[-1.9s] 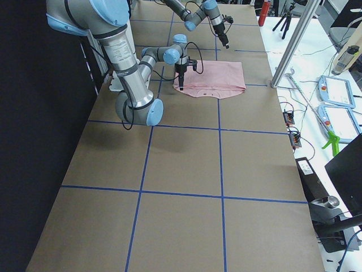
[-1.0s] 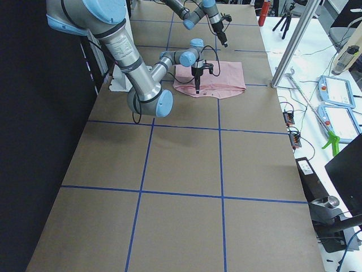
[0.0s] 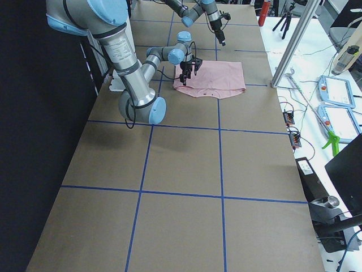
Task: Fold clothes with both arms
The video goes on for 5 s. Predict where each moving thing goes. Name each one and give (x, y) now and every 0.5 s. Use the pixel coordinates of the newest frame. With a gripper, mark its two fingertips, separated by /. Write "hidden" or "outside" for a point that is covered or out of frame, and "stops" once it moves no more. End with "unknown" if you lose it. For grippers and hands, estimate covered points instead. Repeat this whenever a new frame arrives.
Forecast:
robot's left gripper: (221, 45)/(224, 47) (218, 46)/(221, 48) (218, 46)/(221, 48) (218, 46)/(221, 47) (219, 45)/(221, 47) (214, 44)/(217, 45) (192, 54)/(196, 55) (177, 60)/(182, 63) (173, 61)/(177, 65) (170, 63)/(174, 66) (169, 63)/(173, 66)
robot's right gripper: (190, 79)/(185, 86) (185, 82)/(179, 87) (181, 85)/(175, 90) (179, 87)/(174, 91) (177, 88)/(177, 88) (176, 85)/(176, 85) (174, 86)/(174, 86) stops

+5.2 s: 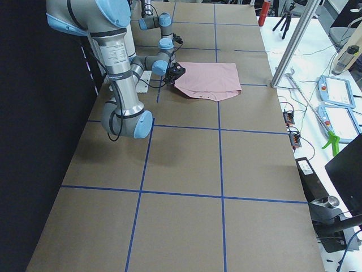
pink shirt: (208, 80) (204, 80) (201, 81) (197, 81) (201, 81) (206, 82) (208, 83) stops
robot's left gripper: (170, 64)/(172, 66) (171, 65)/(171, 65) (170, 61)/(170, 61) (168, 51)/(168, 51) (194, 50)/(194, 50) (208, 54)/(209, 54) (215, 58)/(216, 58) (229, 60)/(230, 61) (229, 55)/(231, 58) (224, 48)/(225, 50) (226, 25)/(224, 28)
robot's right gripper: (173, 85)/(173, 86) (174, 85)/(173, 85) (171, 84)/(171, 85) (165, 78)/(165, 78) (189, 77)/(189, 77) (212, 82)/(212, 82) (219, 84)/(218, 85) (228, 89)/(226, 91) (237, 83)/(229, 91) (234, 84)/(226, 94) (236, 115)/(234, 129)

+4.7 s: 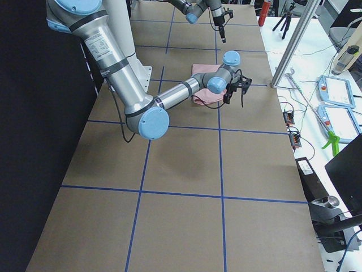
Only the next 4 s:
robot's left gripper: (224, 42)/(224, 44) (226, 16)/(224, 18) outside outside outside outside stops
robot's right gripper: (234, 92)/(228, 103) (236, 127)/(237, 141) (231, 153)/(235, 169) (220, 167)/(222, 185) (216, 168)/(218, 187) (214, 169)/(215, 187) (212, 170)/(214, 189) (211, 168)/(213, 187) (212, 166)/(213, 184)

